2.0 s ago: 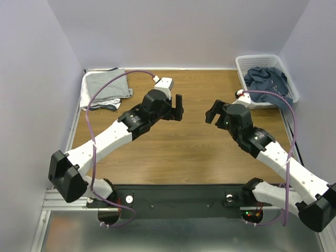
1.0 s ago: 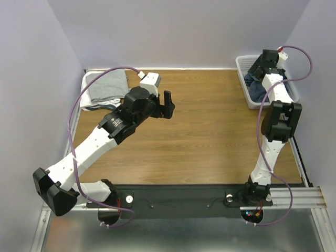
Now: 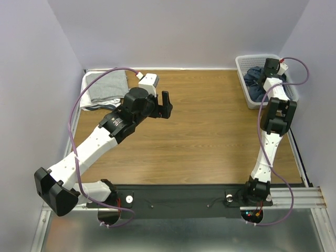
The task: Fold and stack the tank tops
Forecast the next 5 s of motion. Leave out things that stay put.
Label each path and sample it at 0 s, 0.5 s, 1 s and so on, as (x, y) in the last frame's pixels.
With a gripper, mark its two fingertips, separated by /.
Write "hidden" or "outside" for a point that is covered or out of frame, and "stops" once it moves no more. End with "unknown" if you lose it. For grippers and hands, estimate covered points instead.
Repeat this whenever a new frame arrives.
blue tank top: (267, 85) (258, 76) (239, 56) (205, 80) (187, 119) (183, 127) (183, 127) (183, 125) (182, 114) (181, 105) (184, 97)
robot's left gripper: (153, 104)/(172, 107) (152, 103)/(170, 106) (149, 102)/(167, 104) (149, 102)/(167, 101) (155, 133)/(168, 131) (151, 137)/(163, 133) (148, 135)/(160, 131) (146, 134)/(158, 129) (146, 132)/(157, 127) (153, 129)/(161, 126) (158, 132)/(170, 130)
robot's right gripper: (264, 85)/(264, 85) (276, 53)/(276, 53) (263, 11)/(263, 11) (209, 57)/(225, 61) (206, 121)/(216, 124) (211, 142)/(214, 143) (211, 147)/(215, 148) (211, 150)/(214, 151) (205, 114)/(205, 114) (198, 62)/(198, 62) (197, 43)/(197, 43)

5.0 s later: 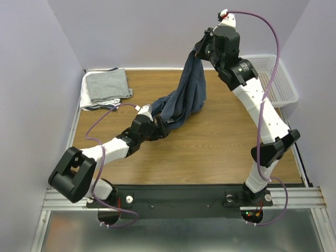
blue tank top: (184, 97) (186, 98) (188, 99) (190, 100) (191, 100) (191, 100) (189, 89) (179, 69) (178, 71) (180, 78) (183, 86)
robot's left gripper: (158, 132)/(170, 130) (155, 119)/(168, 115) (145, 113)/(158, 107) (156, 129)/(164, 125) (162, 129)/(168, 124) (165, 127)/(167, 125) (150, 101)/(150, 101) (108, 35)/(108, 35) (95, 19)/(95, 19) (56, 3)/(56, 3) (115, 5)/(115, 5)
robot's right gripper: (197, 43)/(197, 43) (200, 42)/(200, 42) (213, 44)/(213, 44) (226, 51)/(226, 51) (225, 51)/(225, 51) (225, 52)/(225, 52) (241, 57)/(241, 57) (264, 25)/(264, 25) (292, 5)/(292, 5) outside (255, 4)/(255, 4)

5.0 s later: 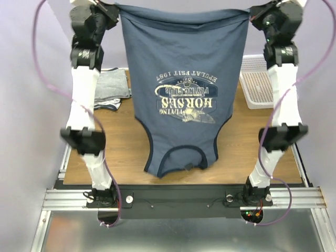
blue tank top: (183, 86) (176, 21) (175, 54) (174, 99) (175, 119) (177, 120) stops
robot's left gripper: (115, 5)/(115, 5) outside (119, 72)/(119, 72) (127, 136)/(127, 136) (130, 150)/(130, 150) (132, 150)/(132, 150) (137, 158)/(142, 155) (139, 156)/(140, 156) (137, 156)/(144, 153) (130, 119)/(134, 116) (128, 100)/(134, 96)
robot's right gripper: (255, 4)/(255, 4) outside (240, 81)/(240, 81) (230, 142)/(230, 142) (234, 149)/(234, 149) (238, 152)/(238, 152) (235, 147)/(245, 158) (229, 133)/(236, 142) (221, 100)/(230, 106) (213, 94)/(222, 98) (209, 88)/(218, 91)

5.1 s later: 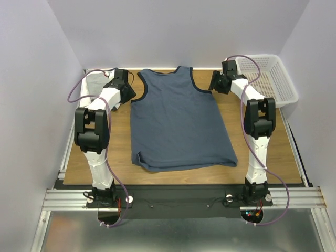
blue tank top: (177, 121) (178, 121) (178, 120) (186, 111) (185, 109) stops
robot's left gripper: (128, 100)/(134, 96) (127, 103)/(132, 100) (136, 99)/(136, 99) (143, 87)/(143, 87) (136, 77)/(143, 73) (131, 92)/(135, 90) (133, 127)/(141, 122) (140, 127)/(149, 124) (140, 130)/(144, 129) (141, 131)/(141, 131) (144, 124)/(145, 124)
robot's right gripper: (209, 89)/(219, 91) (206, 92)/(215, 94) (213, 92)/(213, 92) (223, 81)/(223, 81) (219, 75)/(231, 79) (229, 86)/(242, 92) (232, 121)/(243, 127) (234, 127)/(246, 133) (234, 129)/(246, 136) (233, 132)/(244, 138) (232, 142)/(240, 146)

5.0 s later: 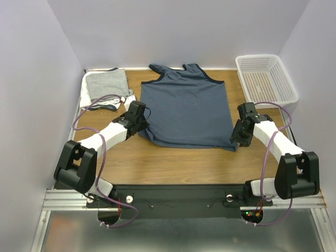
robot's left gripper: (144, 124)/(145, 124) (143, 122)/(143, 121) (141, 120)/(142, 119) (140, 125)/(141, 125) (143, 149)/(144, 148) (143, 153)/(143, 153) (140, 158)/(144, 156) (152, 130)/(154, 129) (164, 146)/(167, 145) (163, 158)/(166, 157) (164, 148)/(167, 147)
robot's right gripper: (232, 142)/(240, 146) (232, 149)/(239, 152) (240, 148)/(240, 148) (245, 137)/(246, 137) (243, 141)/(247, 143) (238, 137)/(244, 140) (240, 144)/(246, 148) (240, 143)/(242, 145) (238, 140)/(240, 142) (237, 146)/(239, 147) (237, 145)/(238, 147)

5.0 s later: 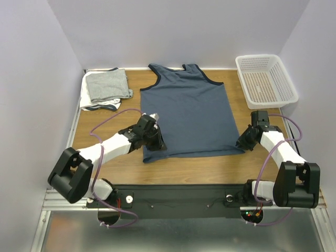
robot's left gripper: (164, 148)/(167, 147) (167, 145)/(169, 145) (165, 155)/(167, 154) (162, 158)/(164, 158) (138, 92)/(143, 88) (139, 99)/(143, 96) (137, 95)/(141, 92) (137, 95)/(142, 92) (138, 95)/(142, 92) (138, 98)/(143, 95) (139, 107)/(144, 103)
robot's right gripper: (237, 145)/(238, 147) (235, 149)/(236, 151) (234, 151)/(236, 152) (235, 149)/(237, 150) (191, 125)/(199, 128) (145, 150)/(153, 148) (139, 157)/(147, 154) (141, 160)/(147, 157) (138, 161)/(144, 158) (147, 162)/(147, 162) (166, 172)/(166, 172)

